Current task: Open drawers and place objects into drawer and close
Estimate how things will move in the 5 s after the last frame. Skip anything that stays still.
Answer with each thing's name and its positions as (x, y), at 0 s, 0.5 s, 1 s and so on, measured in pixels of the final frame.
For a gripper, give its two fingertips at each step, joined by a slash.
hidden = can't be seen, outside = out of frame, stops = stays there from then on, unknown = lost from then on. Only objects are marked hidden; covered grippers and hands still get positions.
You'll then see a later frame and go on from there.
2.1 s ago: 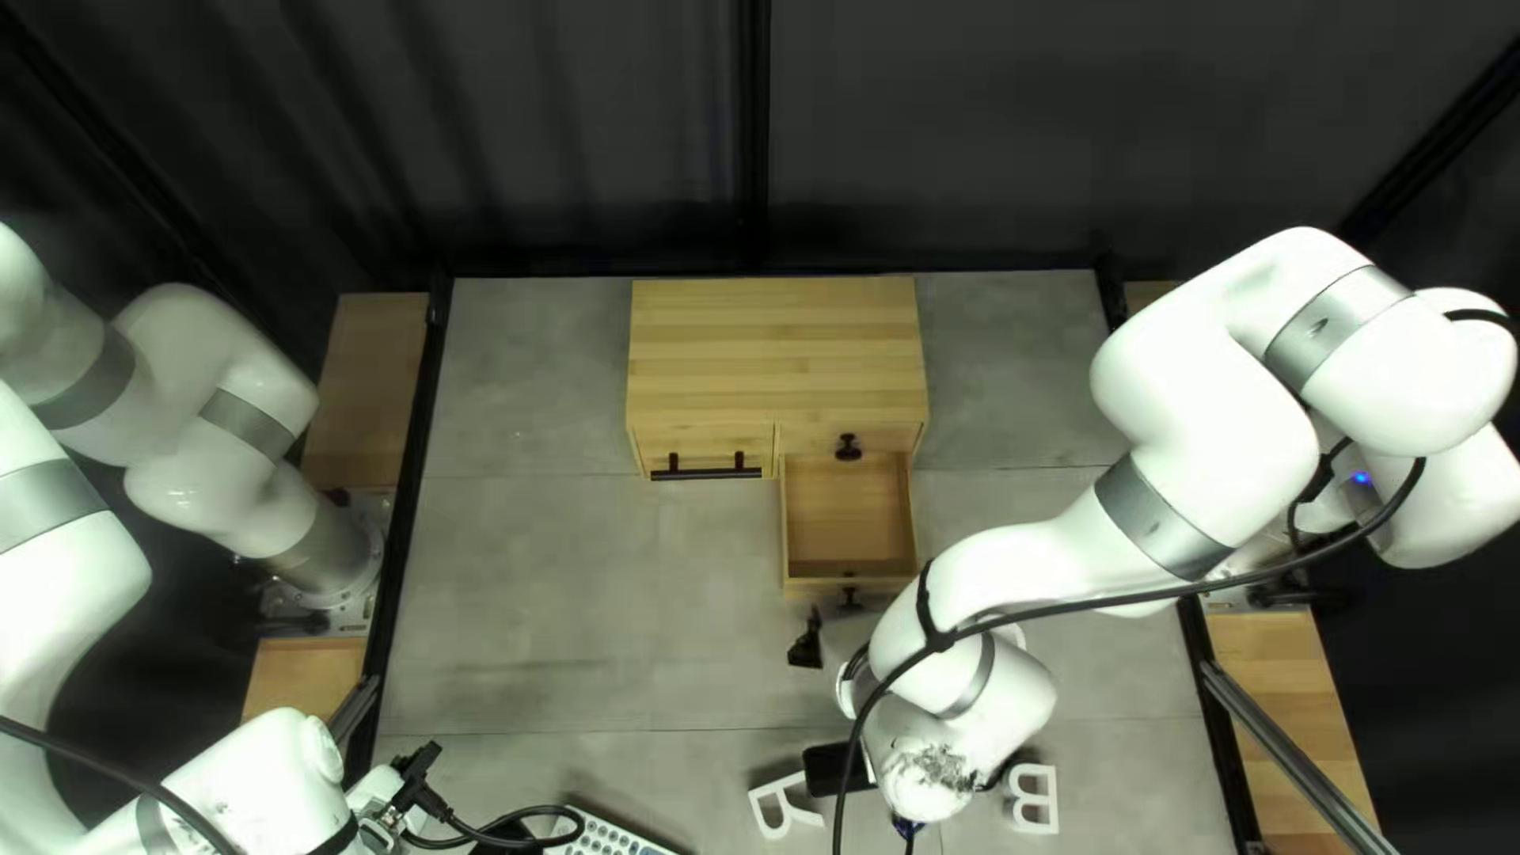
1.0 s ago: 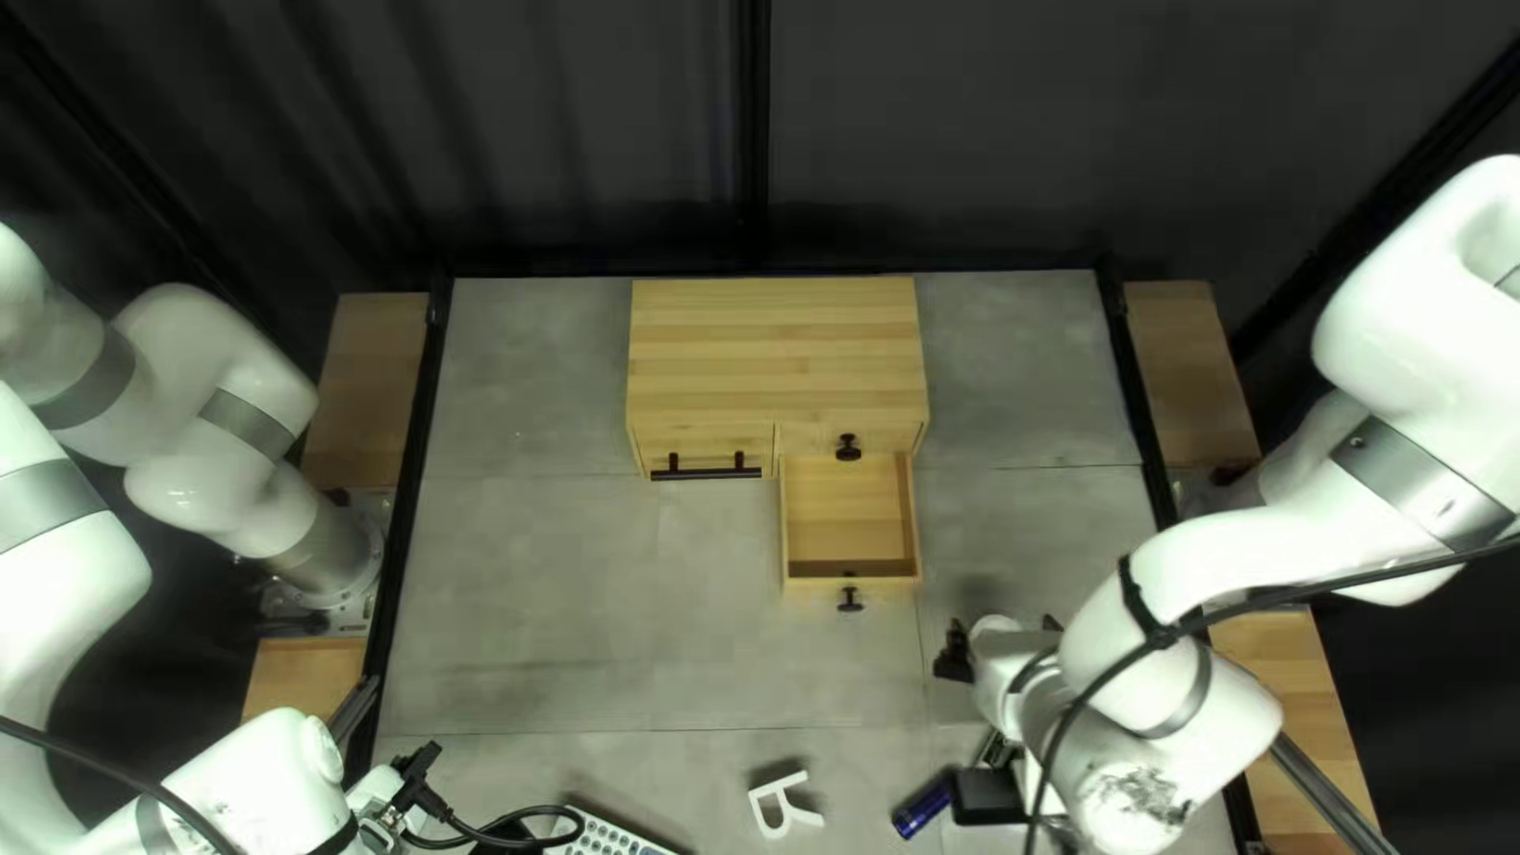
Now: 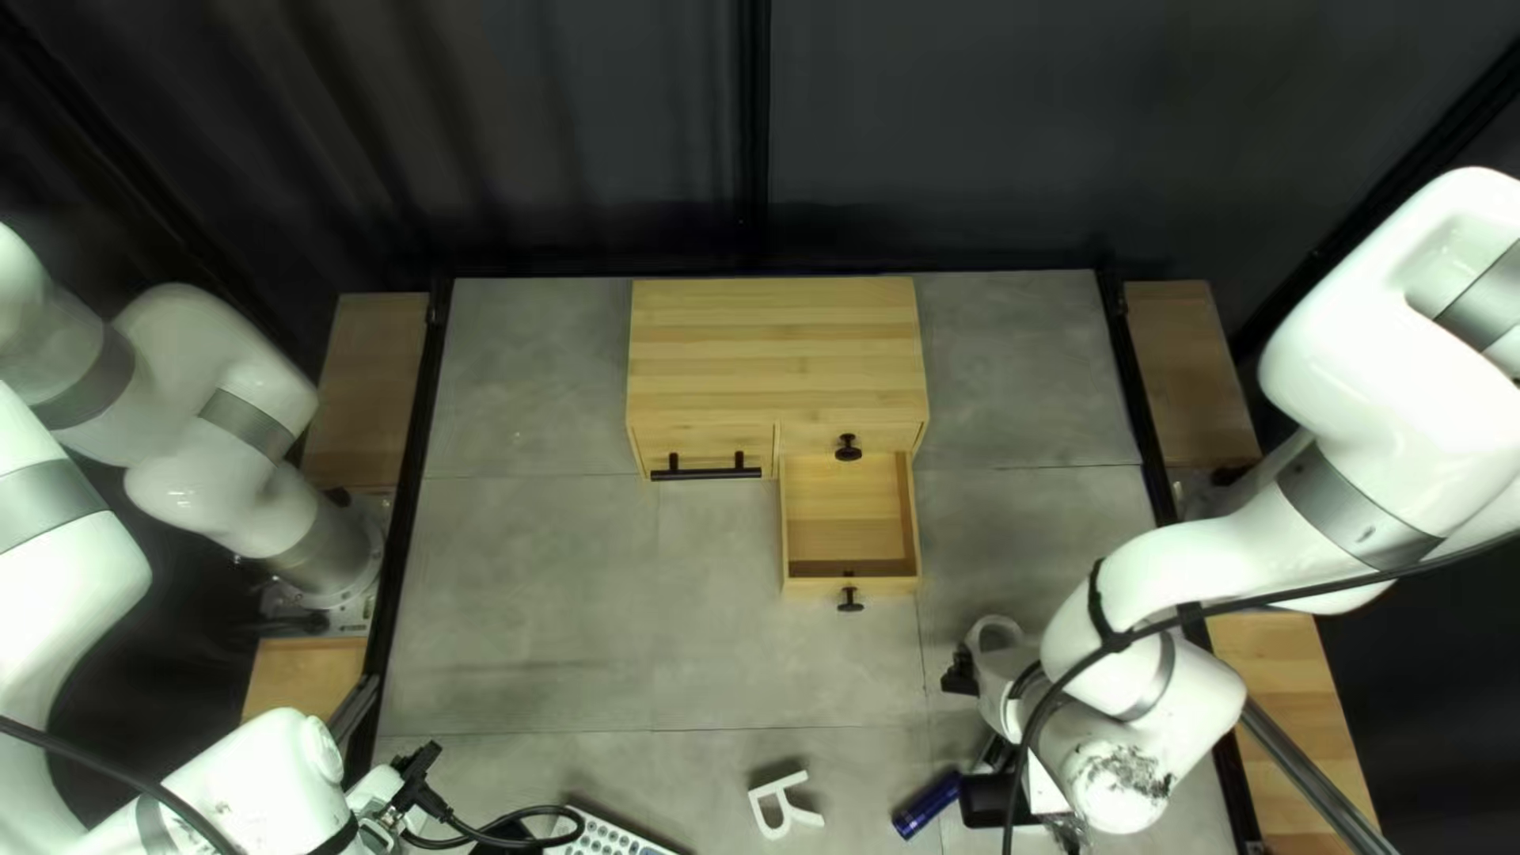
white tape roll: (995, 639) (995, 639) (995, 633) (977, 590) (896, 522) (865, 514) (851, 521) (843, 511) (836, 503) stops
right gripper: (962, 646)/(1047, 641) (960, 646)/(1037, 642) (964, 629)/(1024, 629) (946, 579)/(1008, 580) (867, 514)/(929, 513) (837, 507)/(897, 504) (823, 515)/(882, 512) (814, 510)/(873, 506) (807, 506)/(867, 501) stops

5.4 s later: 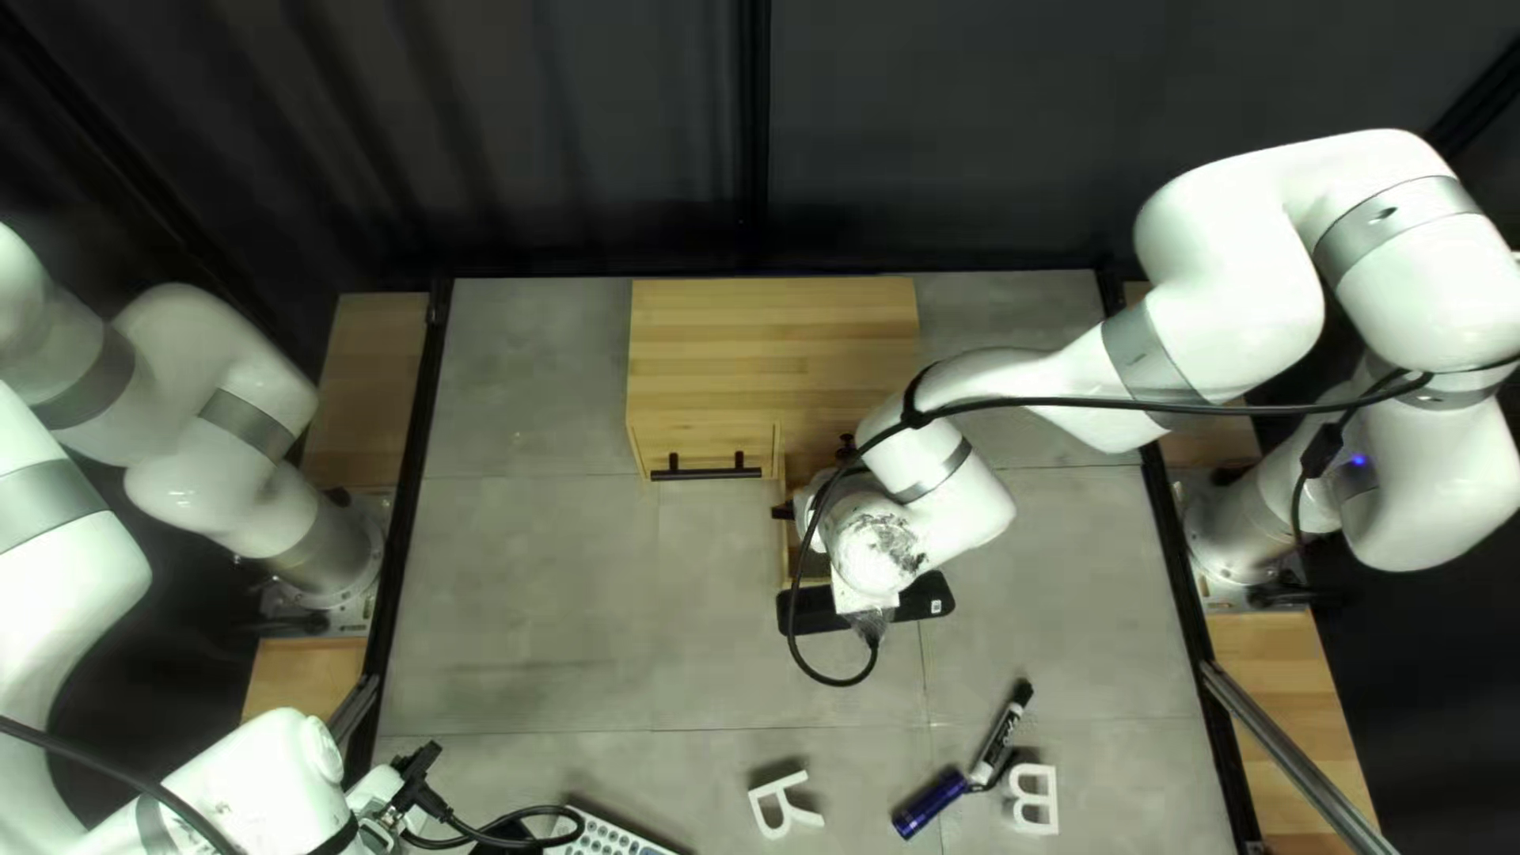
right gripper: (803, 499)/(862, 492) (802, 498)/(862, 491) (798, 494)/(864, 486) (789, 493)/(873, 484) (797, 492)/(879, 485) (824, 515)/(891, 508) (811, 540)/(872, 535) (780, 555)/(853, 547) (755, 556)/(831, 546) (746, 553)/(820, 542) (746, 553)/(815, 544)

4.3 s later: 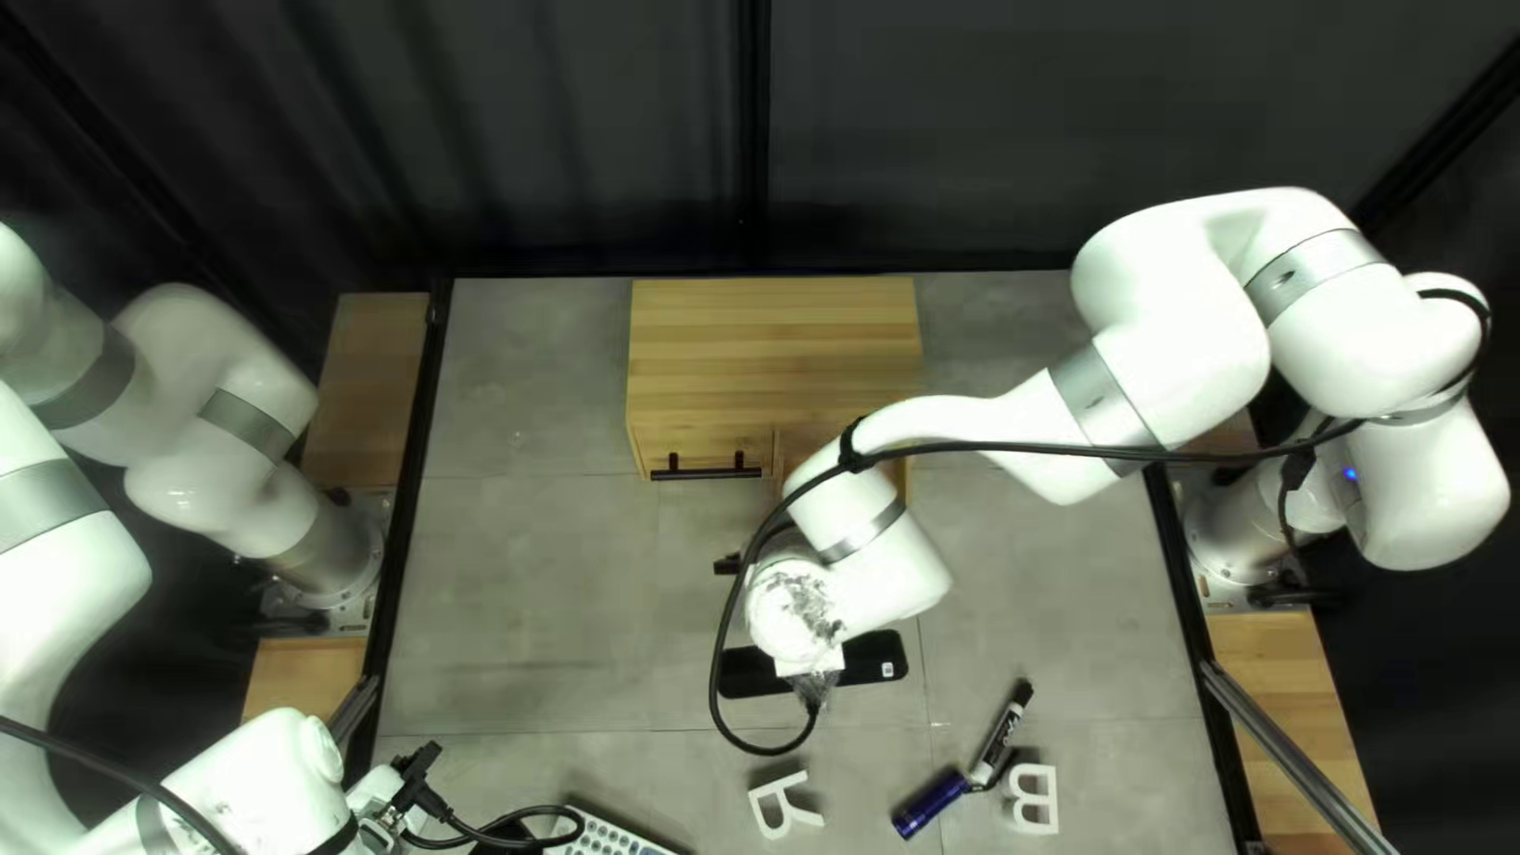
right gripper: (746, 553)/(822, 541) (746, 553)/(817, 543) (751, 552)/(820, 543) (760, 550)/(830, 542) (769, 549)/(841, 541) (785, 540)/(861, 533) (800, 532)/(881, 525) stops

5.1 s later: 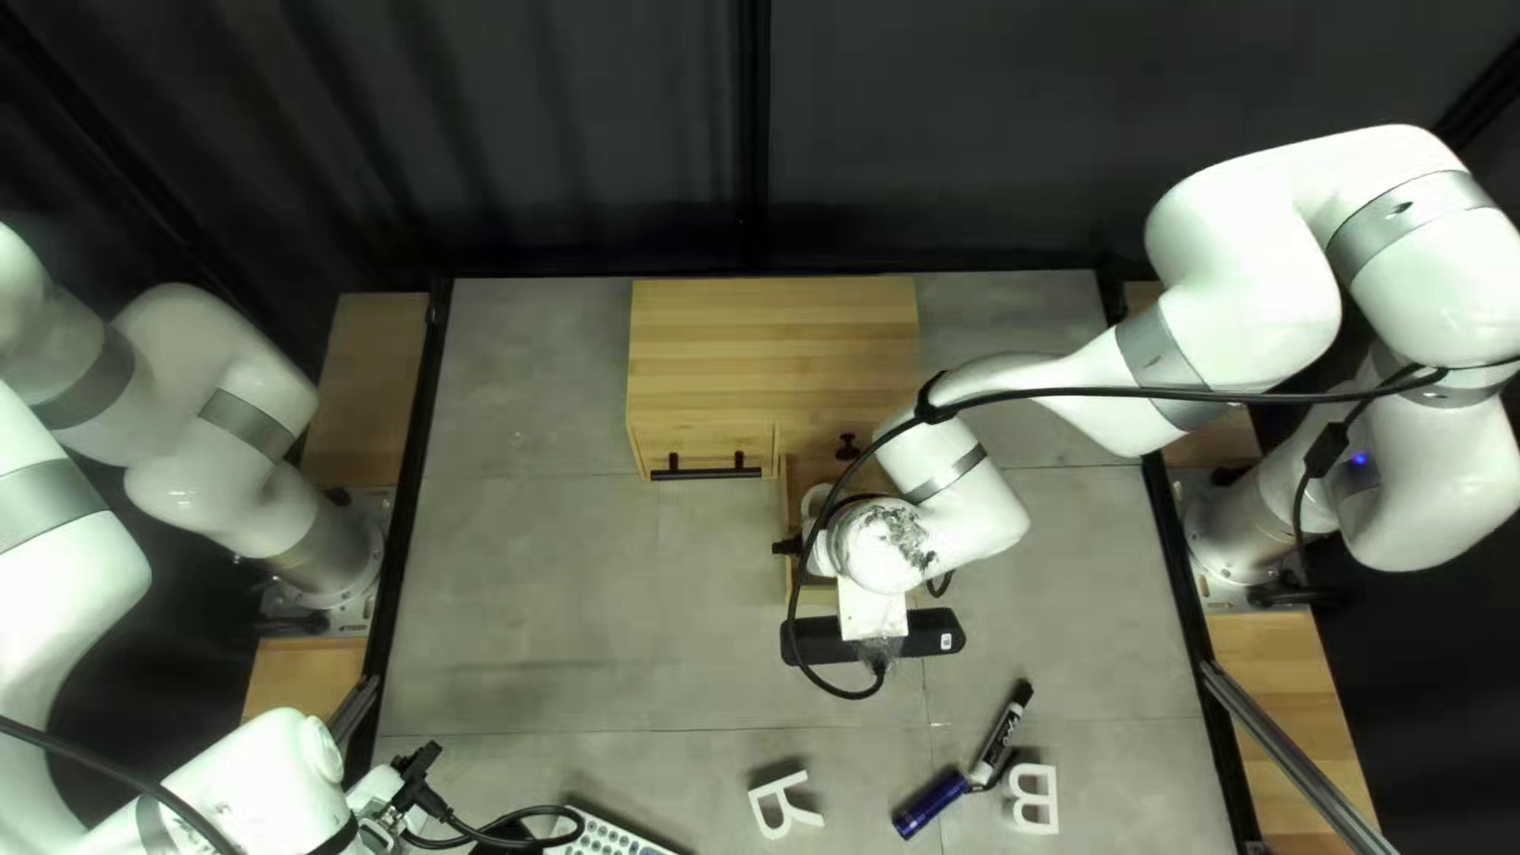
right gripper: (800, 537)/(881, 532) (803, 525)/(882, 521) (805, 513)/(883, 510) (807, 502)/(884, 499) (810, 488)/(886, 488) (816, 499)/(892, 497) (817, 506)/(891, 505) (815, 510)/(889, 506) (813, 515)/(887, 506) (808, 521)/(881, 510) (799, 527)/(871, 517)

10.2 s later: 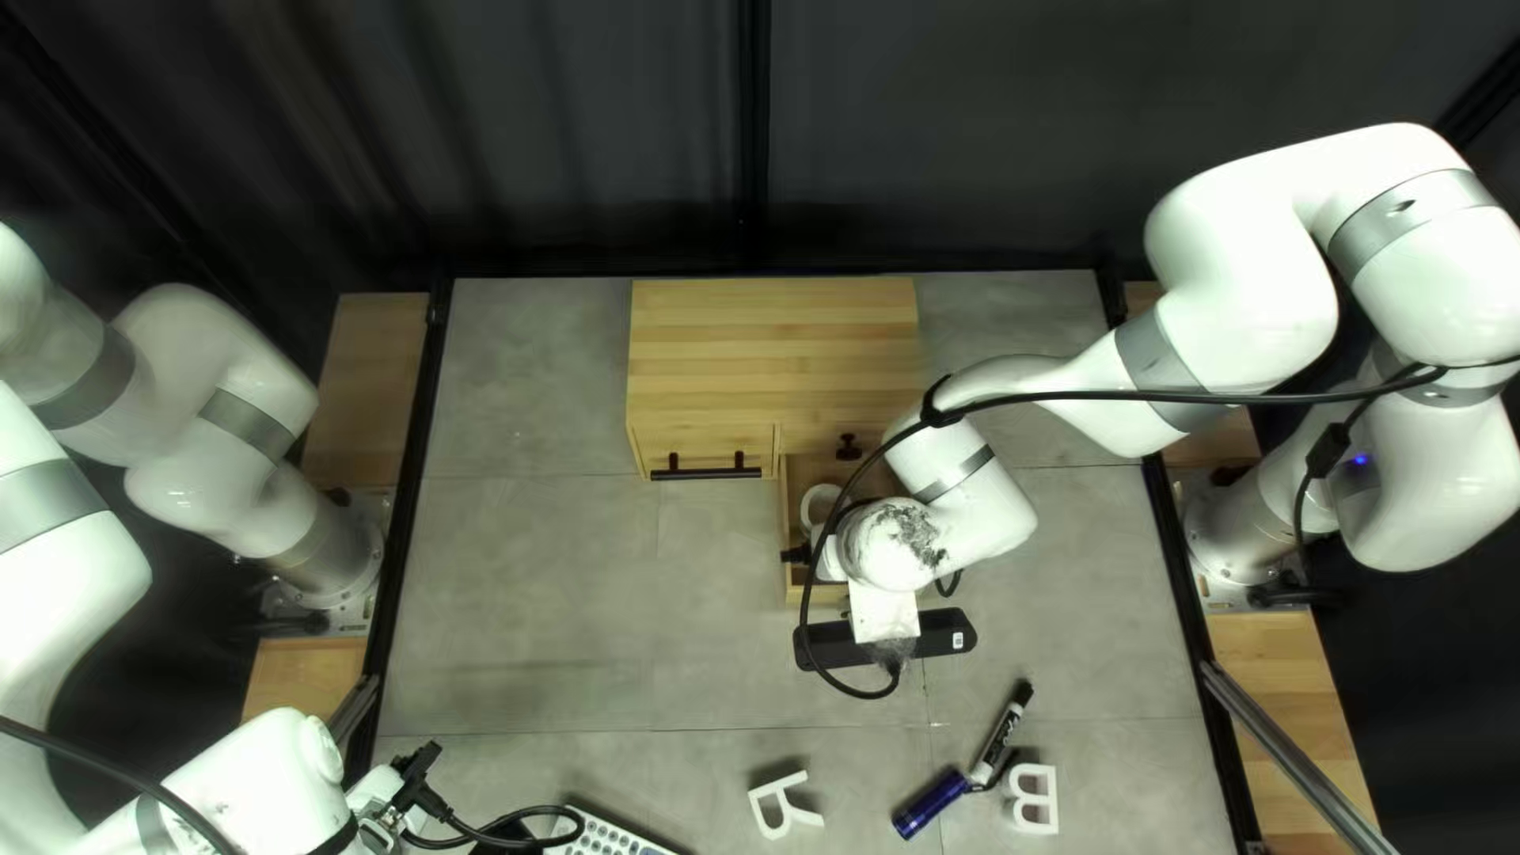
right gripper: (807, 546)/(886, 539) (810, 549)/(886, 541) (808, 544)/(884, 537) (806, 531)/(882, 525) (805, 519)/(880, 515) (808, 514)/(883, 508) (815, 518)/(890, 510) (808, 522)/(880, 518) (811, 531)/(876, 526) (819, 532)/(870, 529) (826, 530)/(864, 527)

